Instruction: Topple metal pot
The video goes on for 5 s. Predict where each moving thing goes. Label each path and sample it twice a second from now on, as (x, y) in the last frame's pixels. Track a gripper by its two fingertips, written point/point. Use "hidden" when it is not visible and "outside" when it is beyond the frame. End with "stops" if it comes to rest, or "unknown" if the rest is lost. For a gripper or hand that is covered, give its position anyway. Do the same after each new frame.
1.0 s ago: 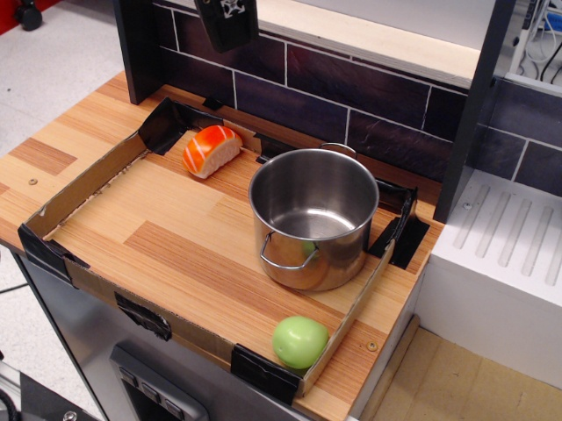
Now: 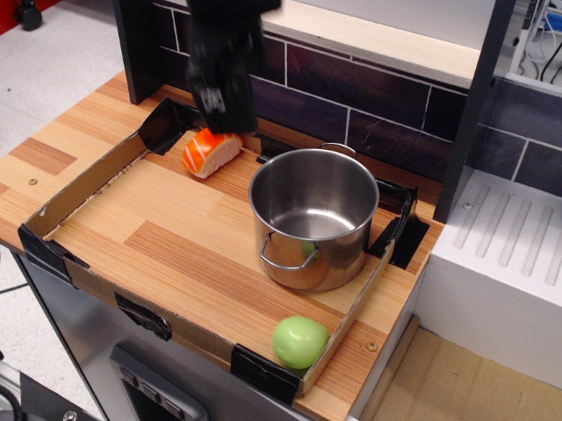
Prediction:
metal pot: (313, 218) (313, 218) (313, 218) (313, 218) (308, 216) (277, 213) (253, 223) (199, 188) (166, 202) (179, 209) (152, 223)
black robot gripper: (234, 133)/(253, 91) (252, 209)/(279, 158) (249, 256)/(279, 201) (253, 272)/(284, 215) (264, 268)/(285, 239) (252, 231)/(265, 214) (235, 188)/(245, 175) (193, 145)/(200, 133) (169, 159)/(176, 147) (198, 172)/(206, 158) (219, 177)/(230, 154)

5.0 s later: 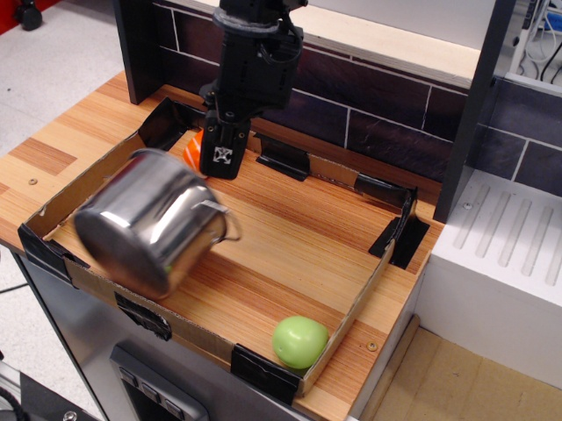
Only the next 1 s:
metal pot: (152, 223) (134, 221) (130, 218)
black robot gripper: (219, 177)/(230, 154) (243, 175)/(258, 136) (256, 116)/(264, 81)

